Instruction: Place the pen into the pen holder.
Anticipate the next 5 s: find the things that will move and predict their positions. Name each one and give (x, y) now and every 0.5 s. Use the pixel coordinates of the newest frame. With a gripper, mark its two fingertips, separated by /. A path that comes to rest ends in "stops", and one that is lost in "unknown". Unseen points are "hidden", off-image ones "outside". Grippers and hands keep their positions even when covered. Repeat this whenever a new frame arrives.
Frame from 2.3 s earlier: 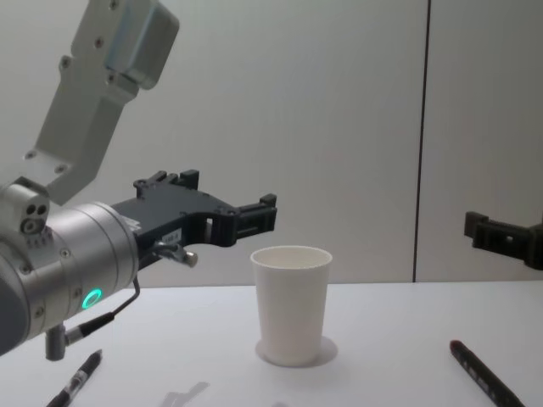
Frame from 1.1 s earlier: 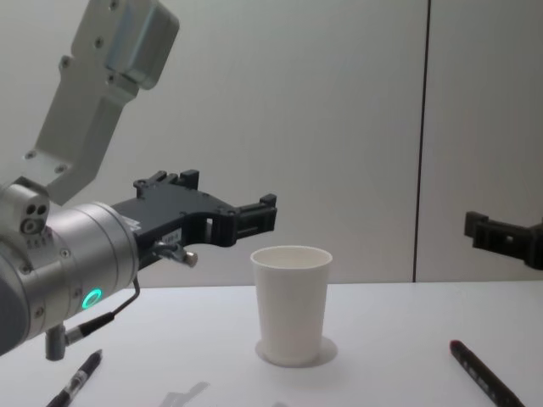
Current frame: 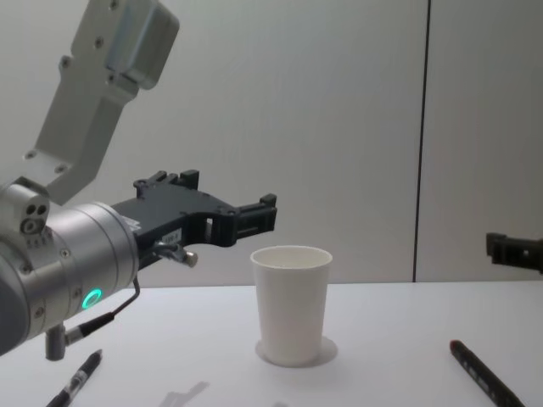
black marker with red ends: (494, 383) (494, 383) (494, 383) (494, 383) (494, 383) (494, 383) (494, 383) (494, 383) (494, 383) (491, 370) (488, 353)
right gripper: (492, 245)/(541, 242) (490, 275)/(541, 271) (490, 309)/(541, 304) (483, 328)/(541, 321) (471, 329)/(541, 322) (450, 323)/(530, 315) (431, 330)/(509, 321) (425, 342)/(500, 331) (435, 348)/(476, 341) (440, 334)/(465, 330) (443, 316)/(458, 313)

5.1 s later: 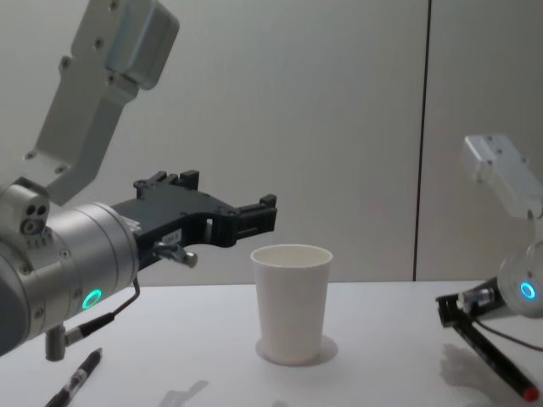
black marker with red ends: (487, 350) (481, 304) (471, 258) (449, 208) (413, 170) (375, 153) (348, 153) (336, 158) (327, 163) (318, 169) (300, 171)
right gripper: (444, 312)/(456, 309) (439, 267)/(452, 265) (432, 222)/(446, 218) (415, 171)/(430, 165) (382, 128)/(398, 122) (346, 108)/(362, 102) (320, 106)/(336, 100) (307, 112)/(323, 105) (298, 119)/(314, 112) (288, 125)/(305, 119) (270, 128)/(286, 121)

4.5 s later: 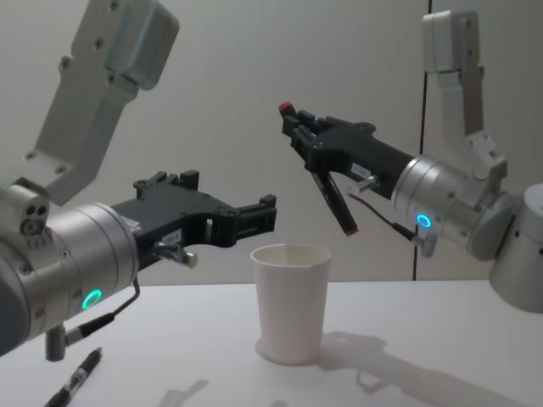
black marker with red ends: (318, 169) (300, 171) (286, 179) (281, 190) (280, 198) (278, 213) (274, 266) (273, 287) stops
right gripper: (288, 125)/(305, 119) (270, 128)/(286, 121) (255, 136)/(271, 129) (250, 149)/(266, 142) (248, 157)/(265, 150) (244, 161)/(268, 153) (231, 166)/(277, 150) (226, 166)/(282, 145) (243, 157)/(302, 136) (288, 149)/(354, 129) (343, 143)/(418, 126)

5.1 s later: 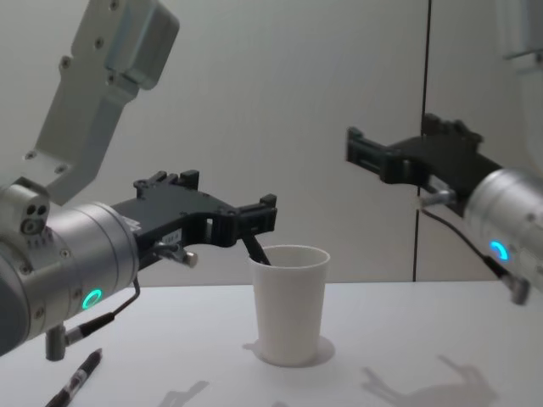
left gripper: (270, 210)/(192, 182) (270, 210)/(192, 182) (270, 210)/(192, 182) (262, 218)/(185, 189) (235, 232)/(161, 205) (205, 244)/(132, 218) (172, 266)/(99, 246) (153, 291)/(80, 275) (150, 314)/(78, 297) (149, 332)/(77, 314) (141, 345)/(70, 328)
right gripper: (354, 142)/(431, 125) (415, 161)/(504, 153) (449, 176)/(541, 171) (459, 179)/(541, 176) (463, 181)/(541, 177) stops

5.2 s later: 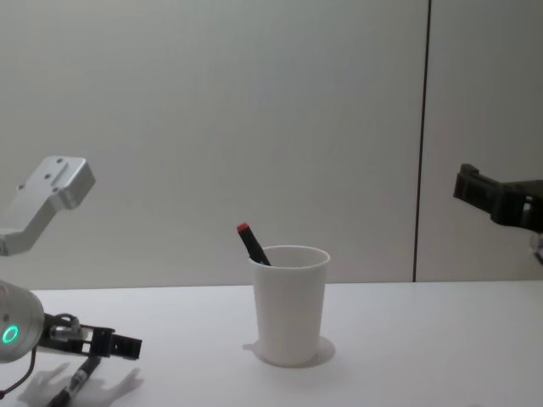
black ballpoint pen: (70, 388) (70, 388) (70, 388) (68, 376) (66, 365) (82, 318) (104, 261) (125, 205) (148, 176) (171, 155) (195, 133)
left gripper: (136, 349)/(65, 332) (122, 356)/(54, 341) (105, 356)/(87, 352) (104, 343)/(90, 340) (104, 330)/(93, 327) (116, 280)/(106, 277) (132, 221)/(123, 218) (147, 162)/(139, 159) (169, 129)/(162, 127) (193, 103)/(186, 101) (217, 77)/(210, 75)
right gripper: (463, 181)/(541, 178) (463, 181)/(541, 178) (463, 181)/(541, 178) (463, 181)/(541, 178) (463, 181)/(541, 178) (463, 181)/(541, 178) (463, 181)/(541, 178) (463, 181)/(541, 178) (459, 180)/(541, 177) (454, 179)/(541, 176) (448, 177)/(541, 174)

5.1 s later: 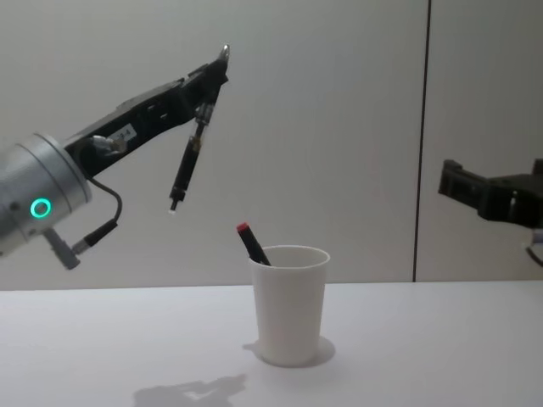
black ballpoint pen: (199, 129) (207, 127) (214, 125) (218, 124) (220, 123) (222, 120) (225, 118) (228, 116) (231, 113) (234, 111) (236, 109)
left gripper: (222, 72)/(215, 70) (230, 70)/(222, 68) (238, 69)/(230, 66) (243, 68)/(235, 65) (243, 67)/(236, 64) (246, 64)/(238, 62) (250, 61)/(241, 59) (253, 58)/(245, 56) (256, 56)/(248, 53) (259, 53)/(251, 51) (261, 52)/(253, 49)
right gripper: (447, 177)/(540, 174) (410, 170)/(495, 168) (373, 162)/(450, 163) (331, 162)/(400, 165) (288, 171)/(350, 177) (260, 170)/(320, 178) (244, 157)/(302, 167) (229, 148)/(286, 160) (219, 146)/(275, 158) (210, 144)/(264, 156) (204, 142)/(257, 154)

